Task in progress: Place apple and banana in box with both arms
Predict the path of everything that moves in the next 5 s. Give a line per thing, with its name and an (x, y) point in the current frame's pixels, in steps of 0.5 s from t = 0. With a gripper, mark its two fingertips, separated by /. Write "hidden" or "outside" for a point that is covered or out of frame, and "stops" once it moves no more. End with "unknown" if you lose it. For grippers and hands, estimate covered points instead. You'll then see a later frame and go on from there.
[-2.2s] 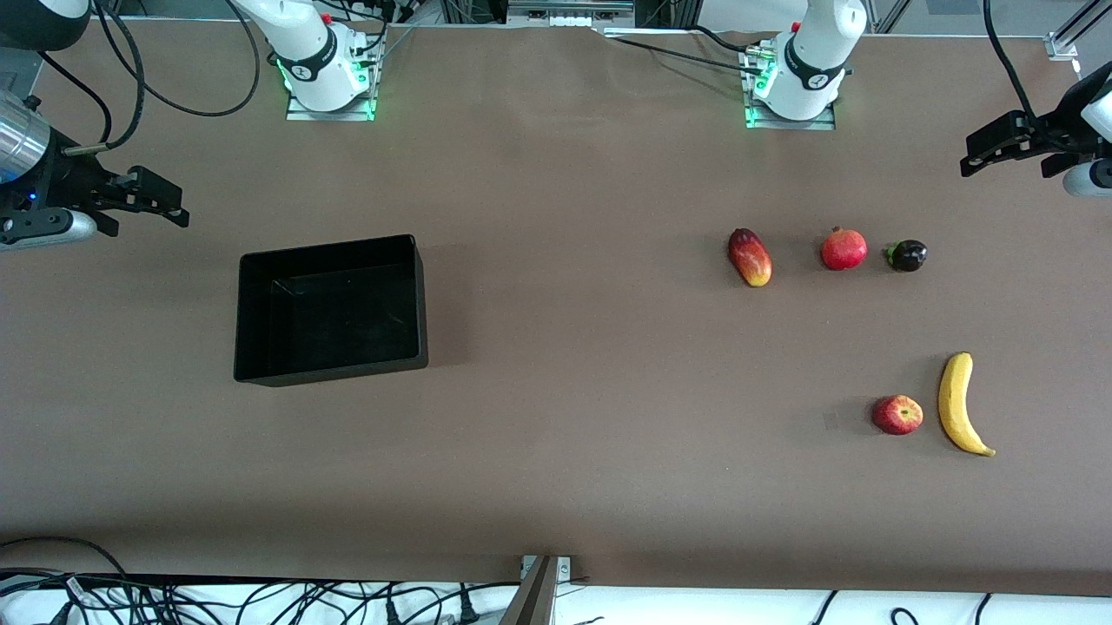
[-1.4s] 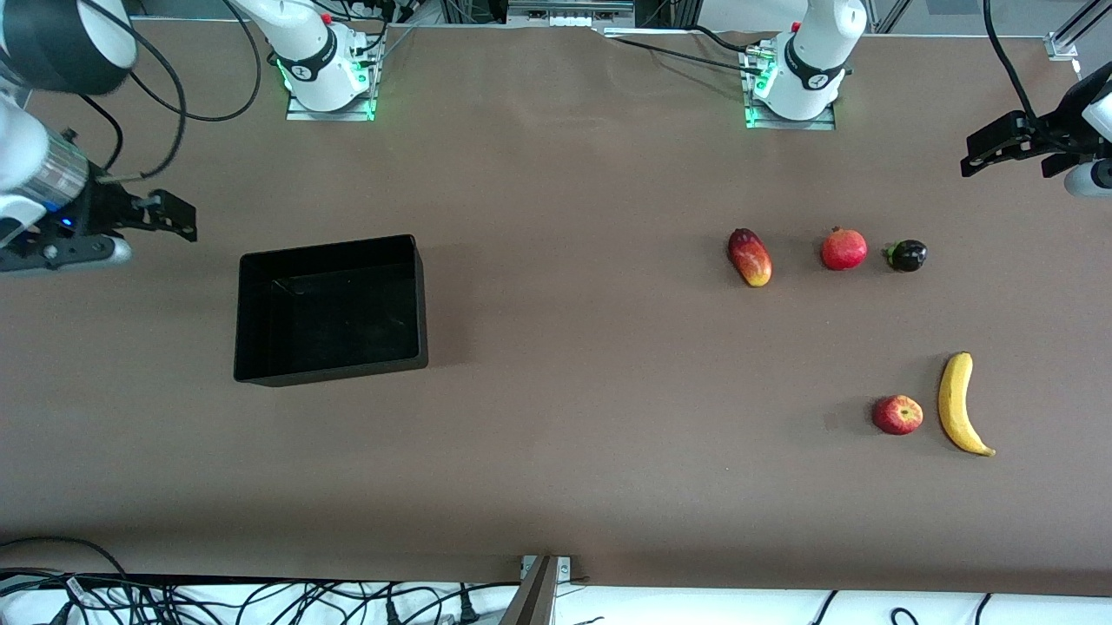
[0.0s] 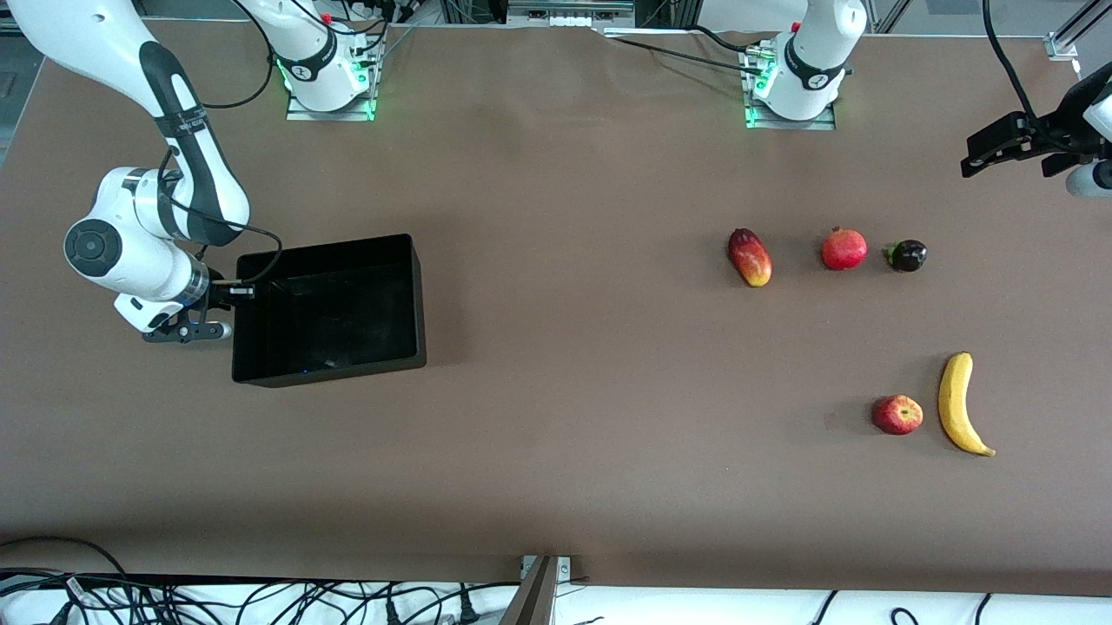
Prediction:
black box: (328, 311) (361, 316) (480, 316) (605, 314) (648, 324) stops
red apple: (898, 415) (898, 415) (898, 415) (898, 415) (898, 415) (898, 415) (898, 415) (898, 415) (890, 408) (868, 392) (784, 338)
robot's left gripper: (965, 170)/(1040, 170) (964, 170)/(1039, 170) (964, 170)/(1039, 170) (947, 215)/(1018, 215) (904, 334)/(965, 332) (896, 387)/(950, 384) (888, 410)/(940, 408) (875, 423)/(924, 422) (874, 423)/(909, 421) (861, 419)/(895, 412) (760, 348)/(797, 338)
robot's right gripper: (226, 305)/(254, 303) (254, 317)/(256, 316) (379, 319)/(382, 318) (526, 301)/(529, 301) (560, 305)/(562, 305) (560, 307)/(564, 307) (520, 315)/(556, 317) (332, 321)/(388, 329) (227, 254)/(288, 257) (162, 212)/(226, 211) (144, 216)/(210, 216)

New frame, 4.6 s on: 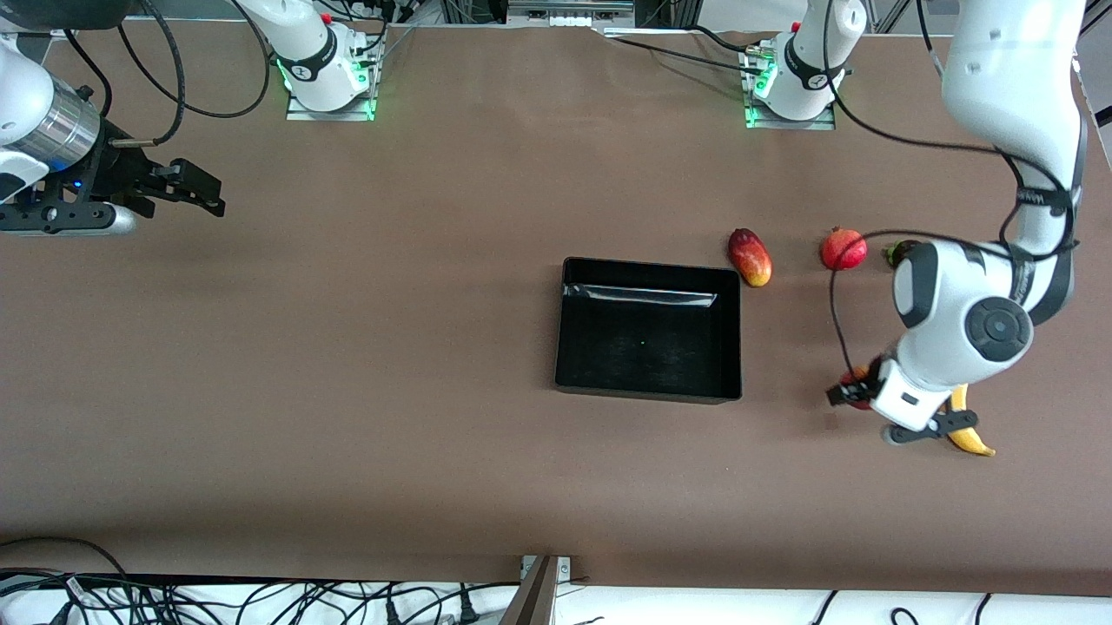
red apple: (862, 387) (756, 320) (679, 295) hidden hidden hidden hidden hidden (613, 290) stops
robot's left gripper: (839, 401)/(875, 393) (733, 337)/(770, 327) (660, 307)/(694, 295) (605, 289)/(638, 279) (596, 301)/(627, 291) (598, 304)/(627, 294) (593, 305)/(629, 292) (603, 294)/(645, 276) (773, 307)/(822, 282) (933, 336)/(990, 327) (959, 392)/(1013, 393)
robot's right gripper: (155, 211)/(219, 210) (140, 219)/(207, 219) (135, 223)/(203, 224) stops

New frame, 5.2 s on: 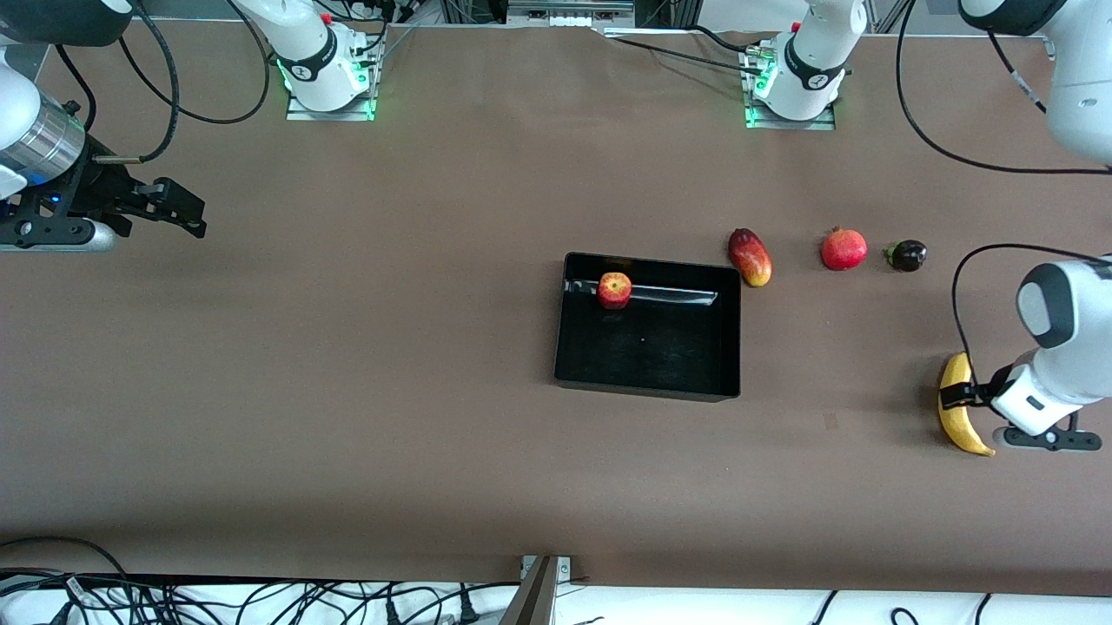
yellow banana: (959, 404) (959, 404) (971, 408) (940, 387) (856, 359) (760, 330) (694, 316) (679, 325) (671, 331) stops
robot's left gripper: (946, 406)/(999, 408) (932, 417)/(982, 419) (951, 414)/(975, 415) (926, 397)/(944, 397) (806, 360)/(826, 360) (716, 332)/(735, 331) (663, 330)/(682, 330) (651, 334)/(668, 334) (647, 339)/(664, 339) (649, 337)/(682, 336) (710, 321)/(763, 311)

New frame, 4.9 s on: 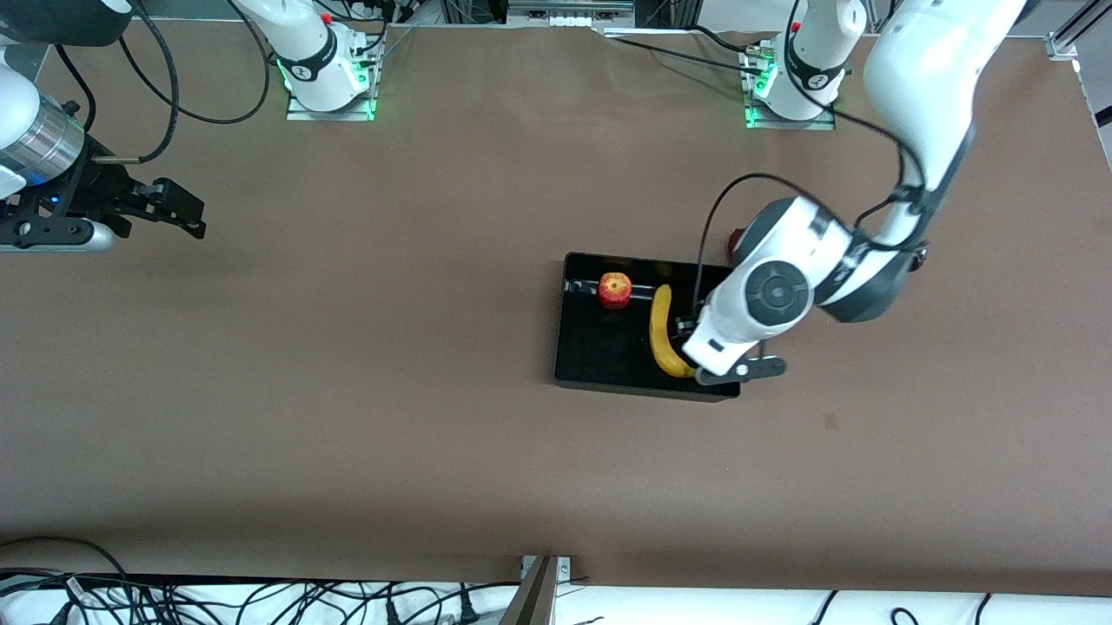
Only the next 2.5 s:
robot's left gripper: (681, 330)/(731, 323) (803, 292)/(865, 282) (991, 218)/(1066, 207) (1007, 167)/(1090, 156) (989, 172)/(1069, 162) (972, 150)/(1052, 152)

